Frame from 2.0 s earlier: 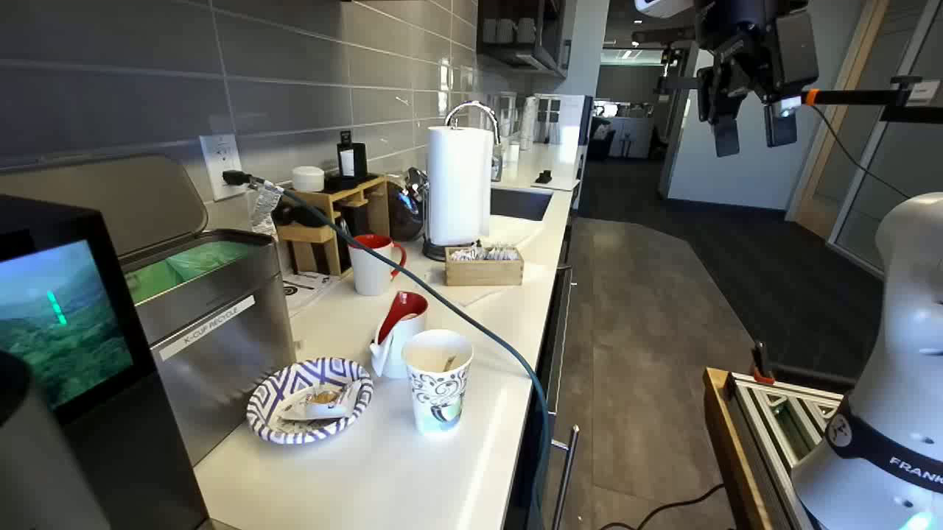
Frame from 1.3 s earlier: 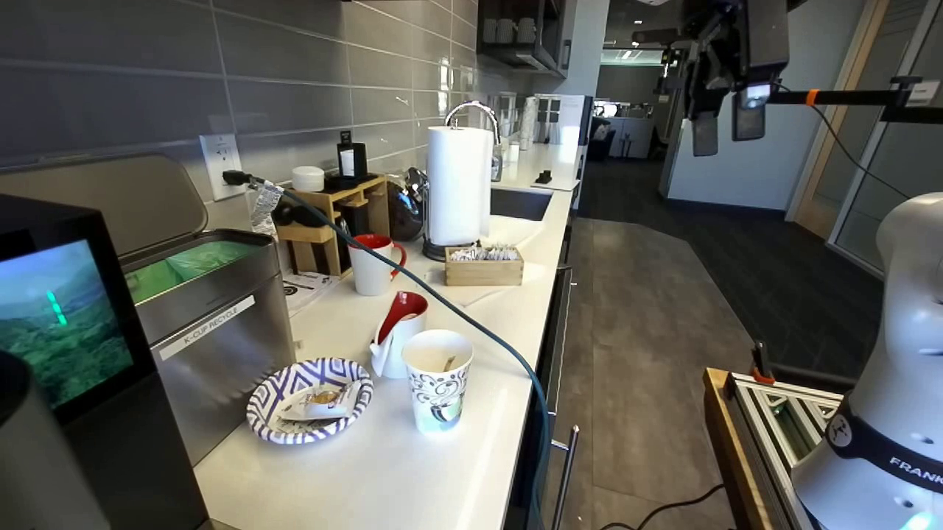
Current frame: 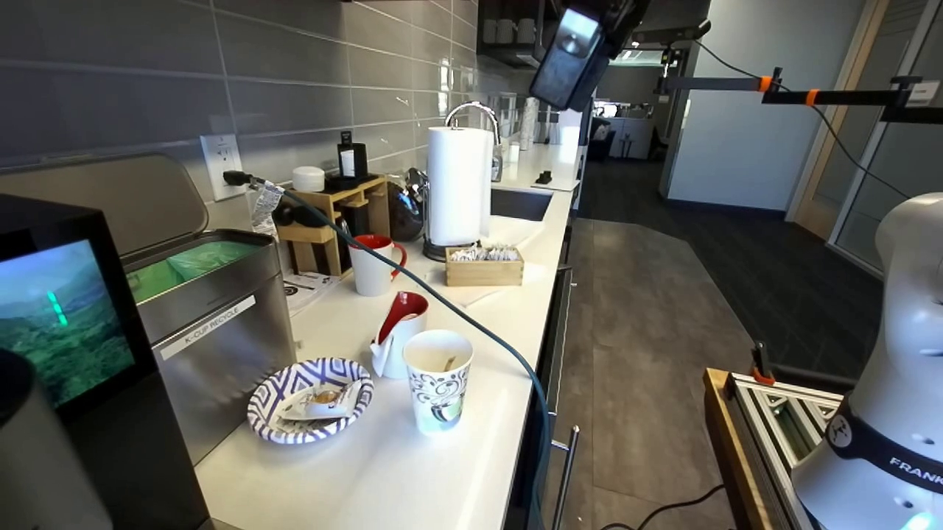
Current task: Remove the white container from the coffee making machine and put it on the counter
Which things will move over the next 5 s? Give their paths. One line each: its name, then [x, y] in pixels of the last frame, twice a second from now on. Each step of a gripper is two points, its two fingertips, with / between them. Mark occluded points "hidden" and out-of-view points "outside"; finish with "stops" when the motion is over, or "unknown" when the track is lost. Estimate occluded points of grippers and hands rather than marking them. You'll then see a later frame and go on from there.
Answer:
gripper: [564, 106]/[545, 105] [513, 102]/[469, 93] [337, 109]/[204, 123] [105, 135]/outside [38, 118]/outside [35, 116]/outside [35, 115]/outside [4, 153]/outside [12, 190]/outside outside outside

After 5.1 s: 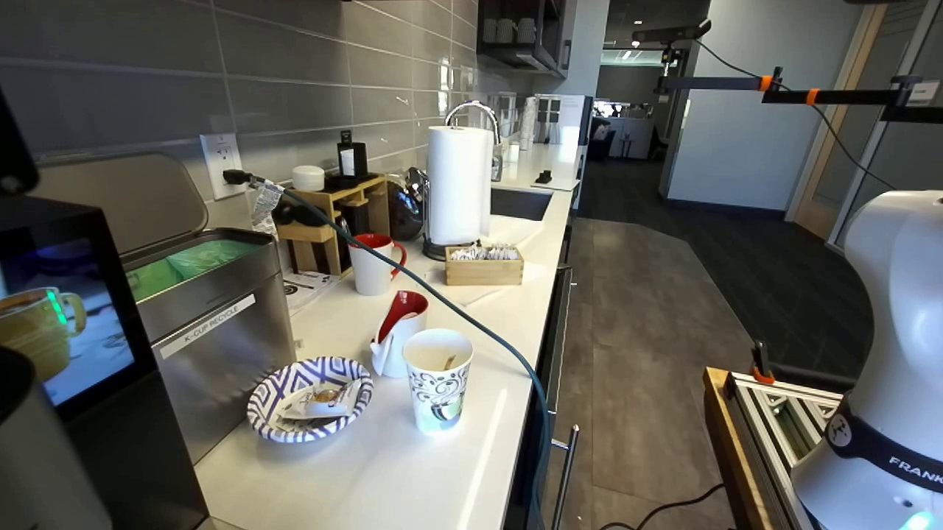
small white coffee pod: hidden hidden hidden hidden hidden hidden hidden hidden [288, 72] [391, 117] [417, 123]
gripper: outside outside outside outside outside outside outside outside [327, 58]/[248, 30] [418, 115]/[369, 100] [426, 117]/[378, 103]

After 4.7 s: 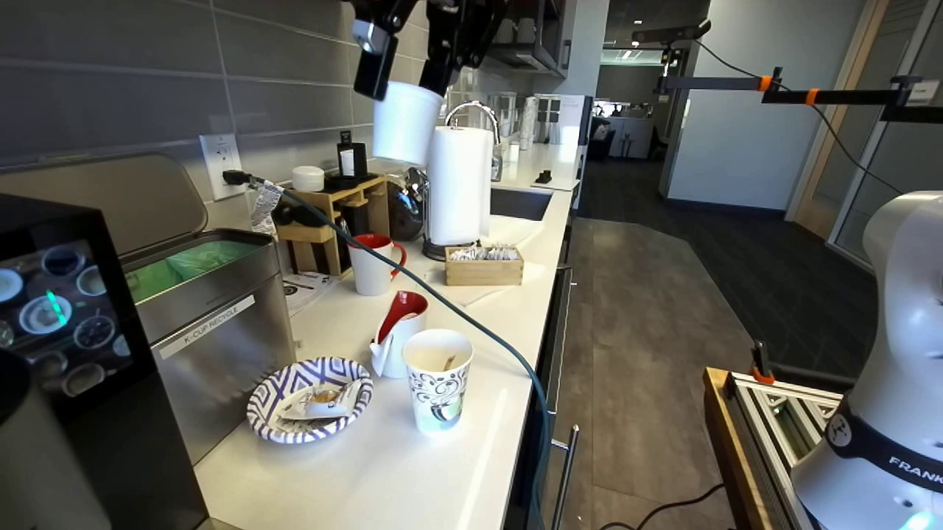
small white coffee pod: [407, 122] [422, 124] [480, 141] [497, 174] [497, 208] [497, 242] [488, 261] [473, 269] [457, 276] [450, 289] [446, 294]
gripper: [423, 115]/[374, 99] [434, 115]/[393, 103] [491, 129]/[464, 129] [508, 164]/[483, 167] [510, 176]/[485, 180] [521, 234]/[498, 237] [487, 252]/[464, 252] [480, 252]/[457, 254] [464, 265]/[443, 269] [460, 278]/[440, 284] [459, 282]/[431, 290]

